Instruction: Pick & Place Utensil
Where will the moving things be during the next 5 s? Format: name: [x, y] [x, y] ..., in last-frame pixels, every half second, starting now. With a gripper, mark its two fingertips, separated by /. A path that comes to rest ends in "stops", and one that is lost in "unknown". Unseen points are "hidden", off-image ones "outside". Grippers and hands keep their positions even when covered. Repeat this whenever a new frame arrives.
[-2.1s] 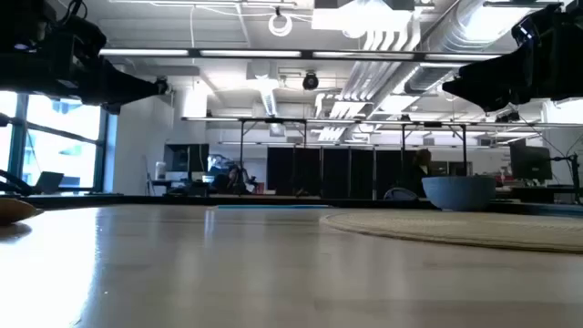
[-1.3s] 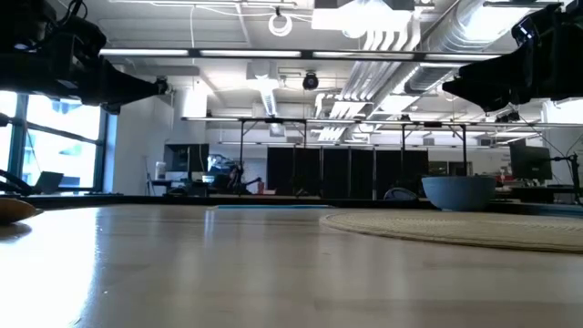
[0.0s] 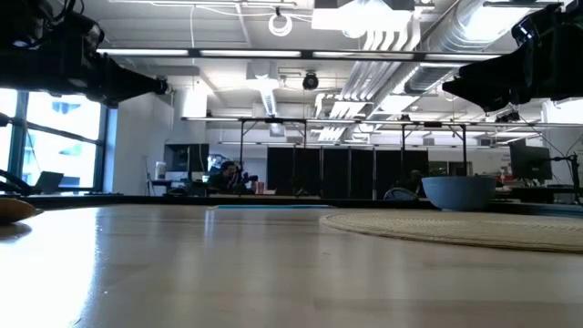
robot's left gripper: [160, 86]/[159, 86] [161, 67]/[160, 67] [168, 44]/[168, 43] [192, 30]/[190, 28] outside outside outside [105, 19]/outside [132, 28]/[107, 8] [158, 19]/[142, 2] [169, 16]/[159, 2]
robot's right gripper: [459, 74]/[444, 88] [459, 74]/[444, 88] [459, 74]/[444, 88] [459, 74]/[444, 88] [459, 74]/[444, 88] [459, 74]/[444, 88] [458, 77]/[443, 88] [462, 44]/[445, 66] outside/[465, 6] [428, 67]/[435, 90] [423, 142]/[447, 143]

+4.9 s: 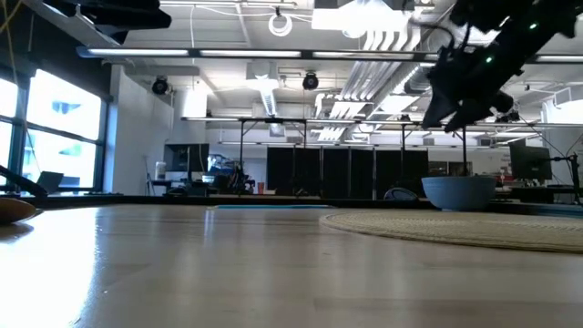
blue bowl: [459, 192] [459, 192] [459, 192] [459, 192] [459, 192] [461, 190] [464, 183] [464, 169] [471, 162] [474, 160] [476, 160]
robot's left gripper: [169, 16]/[159, 2] [169, 16]/[158, 2] [169, 16]/[158, 2] [169, 17]/[158, 2] [167, 16]/[156, 1] [165, 13]/outside [165, 12]/outside [169, 1]/outside outside [213, 31]/[210, 19] [209, 25]/[202, 9]
robot's right gripper: [423, 131]/[445, 134] [424, 172]/[452, 171] [422, 189]/[448, 187] [423, 184]/[443, 183] [427, 185]/[436, 185] [432, 185]/[433, 185] [434, 179]/[435, 179] [434, 157]/[434, 157] [439, 126]/[439, 126] [464, 139]/[464, 139] [468, 139]/[467, 139]

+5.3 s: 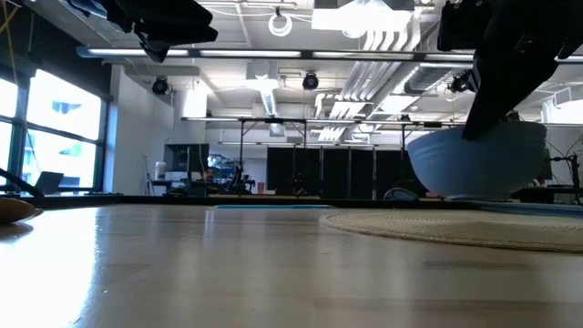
blue bowl: [476, 160] [476, 172] [476, 183] stops
robot's left gripper: [218, 33]/[214, 17] [223, 28]/[216, 9] [225, 29]/[220, 10] [227, 34]/[223, 16] [239, 46]/[236, 28] [240, 50]/[237, 32] [250, 42]/[247, 21] [262, 5]/outside outside outside outside
robot's right gripper: [465, 138]/[465, 138] [461, 163]/[461, 162] [467, 166]/[466, 166] [481, 152]/[475, 154] [504, 65]/[485, 81] outside outside outside stops

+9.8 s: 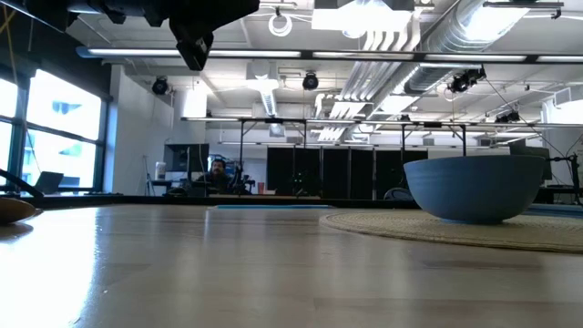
green cup: hidden hidden hidden hidden hidden hidden hidden hidden hidden [545, 39] [454, 57]
robot's right gripper: outside outside outside outside outside outside outside outside outside outside [425, 33]/[449, 46]

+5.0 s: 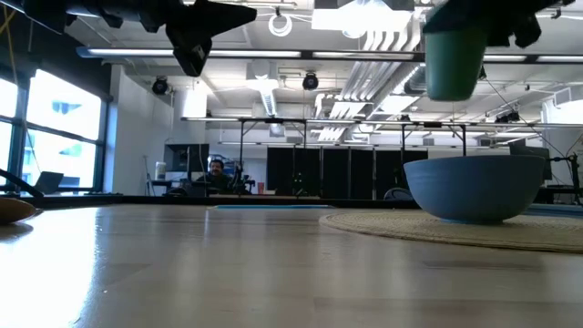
green cup: [454, 57] [467, 102] [479, 159] [481, 172] [481, 178] stops
robot's right gripper: [425, 33]/[449, 46] [436, 86]/[466, 89] [445, 130]/[476, 130] [454, 158]/[486, 160] [450, 163]/[484, 165] [450, 172]/[485, 176] [455, 168]/[489, 168] [472, 166]/[508, 165] [472, 153]/[507, 153] [472, 154]/[508, 156] [490, 166]/[527, 169]

